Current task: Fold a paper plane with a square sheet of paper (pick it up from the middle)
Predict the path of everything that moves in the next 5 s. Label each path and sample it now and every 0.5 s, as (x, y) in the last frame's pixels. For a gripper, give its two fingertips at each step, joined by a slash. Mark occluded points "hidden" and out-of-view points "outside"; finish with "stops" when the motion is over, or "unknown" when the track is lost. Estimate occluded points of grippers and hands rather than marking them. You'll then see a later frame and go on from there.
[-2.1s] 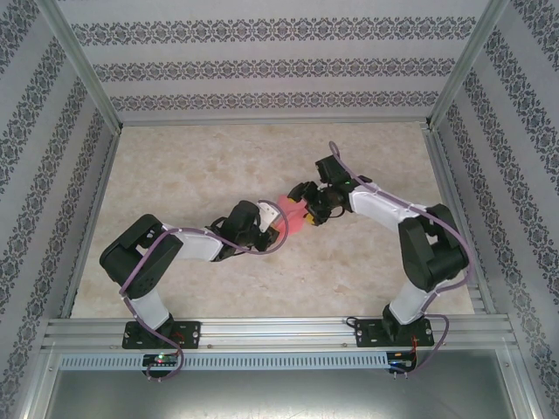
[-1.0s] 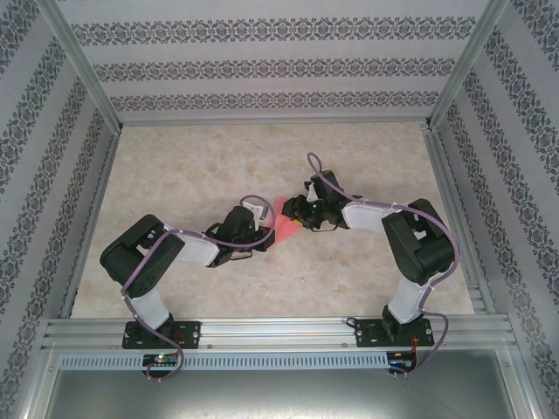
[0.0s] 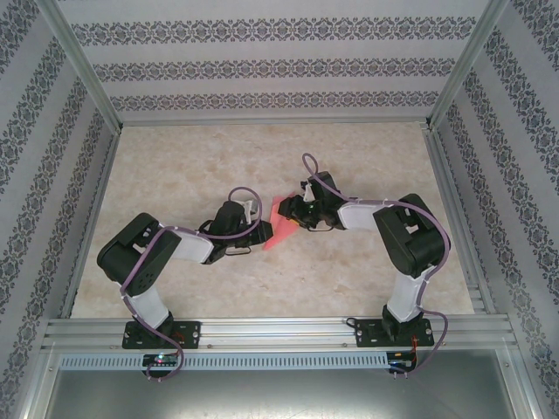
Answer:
robot's left gripper: (271, 230)/(274, 230) (273, 230)/(276, 229) (261, 224)/(271, 220) (264, 219)/(270, 217) (274, 222)/(276, 221) (276, 229)/(278, 228) (276, 231)/(278, 230) (275, 231)/(277, 230) (274, 232)/(275, 231) (274, 232)/(275, 231) (274, 228)/(276, 227)

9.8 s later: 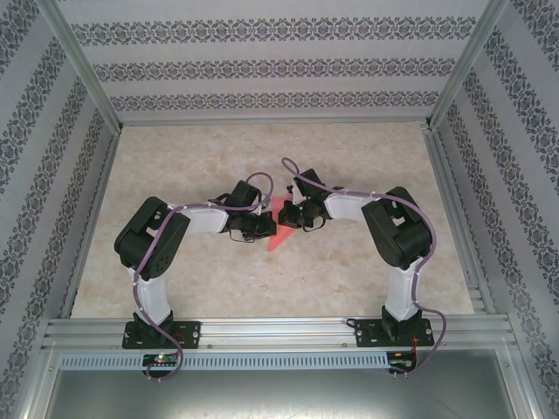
robot's right gripper: (281, 223)/(281, 223) (295, 208)/(295, 208) (279, 221)/(279, 221) (298, 197)/(298, 197) (279, 206)/(279, 206) (292, 197)/(292, 197) (294, 196)/(294, 196) (280, 215)/(280, 215) stops

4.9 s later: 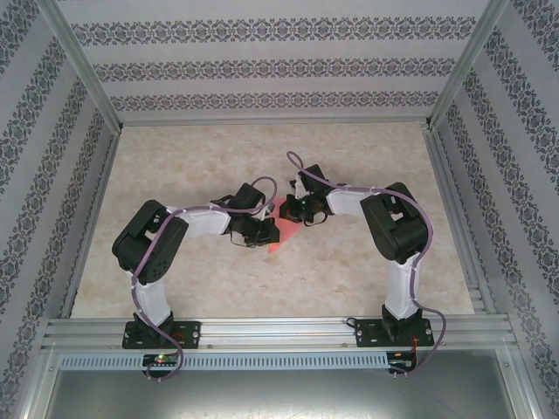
pink folded paper: (285, 221) (285, 221) (285, 221) (285, 221) (285, 221) (285, 221) (278, 221) (273, 221) (273, 221) (273, 221) (277, 221)
robot's left gripper: (278, 242)/(280, 242) (277, 245)/(278, 244) (280, 234)/(281, 234) (278, 240)/(279, 240) (273, 249)/(273, 248) (267, 257)/(267, 257) (260, 246)/(261, 246) (256, 234)/(256, 234) (259, 238)/(259, 238) stops
robot's right gripper: (281, 217)/(281, 217) (281, 217)/(281, 217) (281, 217)/(281, 217) (281, 217)/(281, 217) (281, 218)/(281, 218) (281, 218)/(281, 218) (273, 217)/(273, 217) (270, 216)/(270, 216) (266, 217)/(266, 217) (262, 224)/(262, 224) (289, 203)/(289, 203)

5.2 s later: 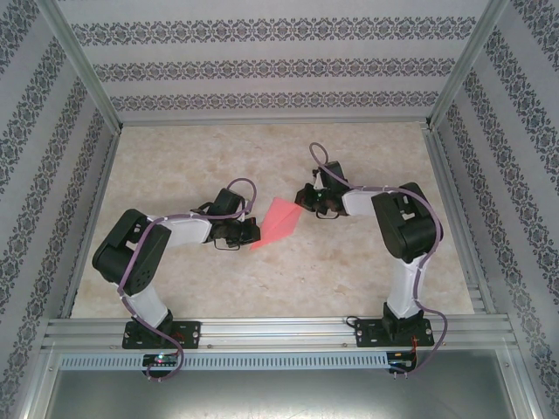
pink folded paper: (279, 221) (279, 222) (279, 222) (279, 222) (279, 222) (278, 222) (276, 222) (275, 221) (275, 193) (271, 179) (268, 181)
robot's left gripper: (259, 239)/(260, 239) (259, 240)/(259, 240) (259, 240)/(260, 240) (259, 240)/(260, 240) (258, 238)/(264, 237) (238, 208)/(262, 200) (226, 211)/(251, 202) (225, 221)/(248, 207) (244, 208)/(256, 192) (253, 199)/(257, 179) (255, 193)/(256, 180)
robot's right gripper: (296, 201)/(296, 201) (278, 212)/(278, 212) (271, 212)/(271, 212) (281, 212)/(281, 212) (303, 192)/(308, 195) (283, 207)/(295, 217) (272, 211)/(279, 218) (272, 211)/(273, 211) (274, 171)/(275, 172) (267, 172)/(267, 174) (265, 172)/(266, 173)

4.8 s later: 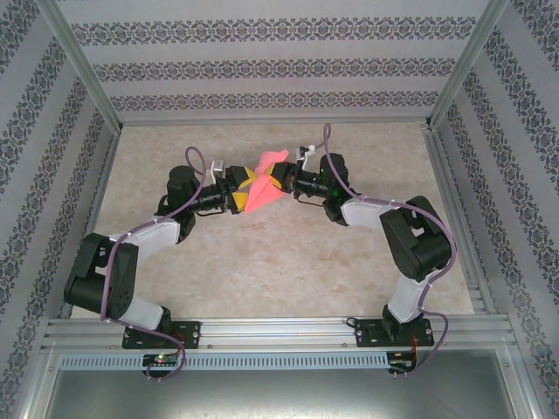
pink folded paper: (268, 180) (268, 182) (265, 185) (262, 187) (252, 191) (224, 200) (235, 206) (247, 211) (256, 216) (259, 219) (274, 219)
robot's left gripper: (254, 194)/(256, 177) (255, 192)/(256, 186) (255, 194)/(257, 185) (256, 193)/(257, 189) (246, 196)/(246, 195) (223, 201)/(225, 201) (250, 212)/(269, 214) (215, 207)/(240, 196) (187, 210)/(211, 193) (191, 210)/(215, 194) (204, 211)/(226, 195)
robot's right gripper: (266, 172)/(266, 173) (265, 174)/(265, 176) (262, 177)/(262, 178) (260, 177)/(260, 179) (278, 173)/(286, 185) (302, 192)/(321, 202) (319, 204)/(338, 215) (256, 217)/(268, 220) (233, 225)/(245, 227) (256, 237)/(268, 233) (271, 223)/(284, 221)

